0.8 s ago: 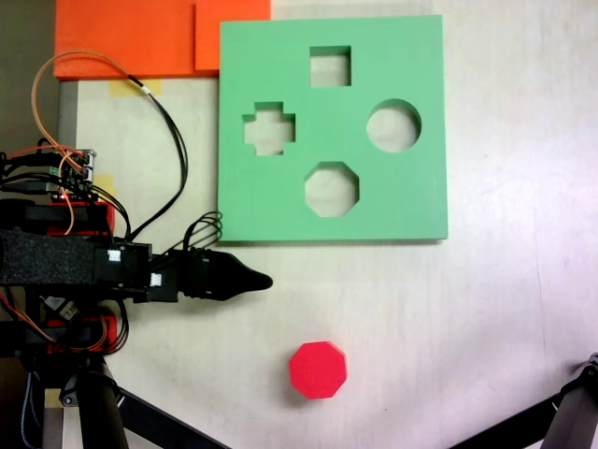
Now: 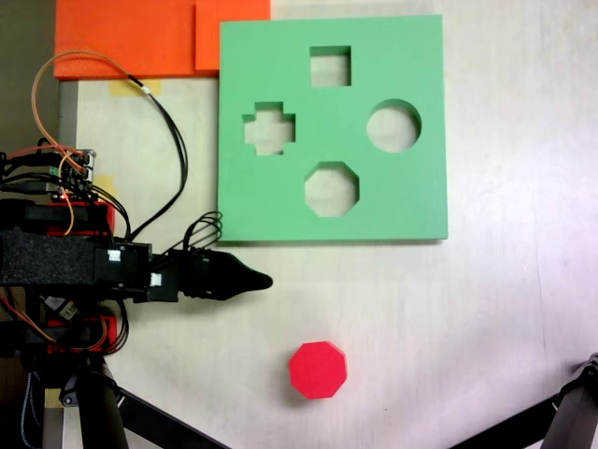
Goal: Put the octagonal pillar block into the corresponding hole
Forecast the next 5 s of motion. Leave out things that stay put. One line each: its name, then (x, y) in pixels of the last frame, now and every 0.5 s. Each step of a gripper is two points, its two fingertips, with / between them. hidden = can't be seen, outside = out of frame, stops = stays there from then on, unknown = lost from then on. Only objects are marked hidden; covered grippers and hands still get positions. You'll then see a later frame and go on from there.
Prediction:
red octagonal pillar block: (319, 369) (319, 369) (319, 369) (319, 369) (319, 369) (319, 369) (319, 369) (318, 369) (317, 353) (329, 297) (326, 254)
black robot gripper: (271, 280)/(271, 283) (260, 282)/(258, 302) (250, 284)/(245, 321) (239, 286)/(233, 340) (271, 304)/(261, 371) (303, 322)/(290, 401) (328, 338)/(313, 419) (325, 341)/(314, 397) (323, 323)/(312, 380) (331, 264)/(316, 321) (330, 221)/(311, 278)

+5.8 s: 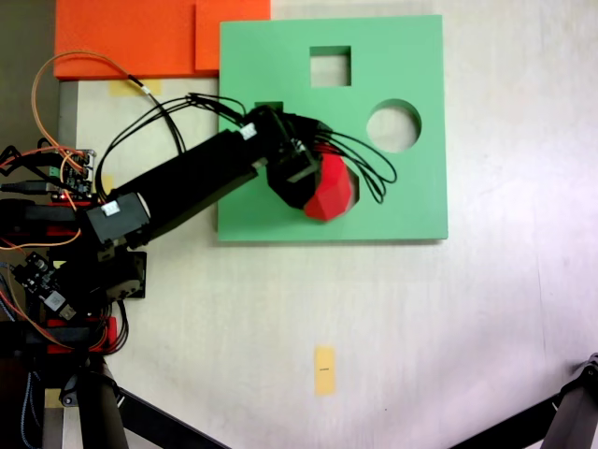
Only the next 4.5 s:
red octagonal pillar block: (320, 184) (327, 181) (329, 179) (331, 176) (331, 178) (331, 185) stops
black robot gripper: (328, 151)/(301, 205) (335, 148)/(310, 203) (337, 147)/(312, 202) (331, 143)/(322, 204) (328, 143)/(327, 205) (317, 146)/(319, 212) (307, 213)/(307, 233) (296, 242)/(296, 246) (285, 251)/(285, 255) (273, 261)/(273, 264)

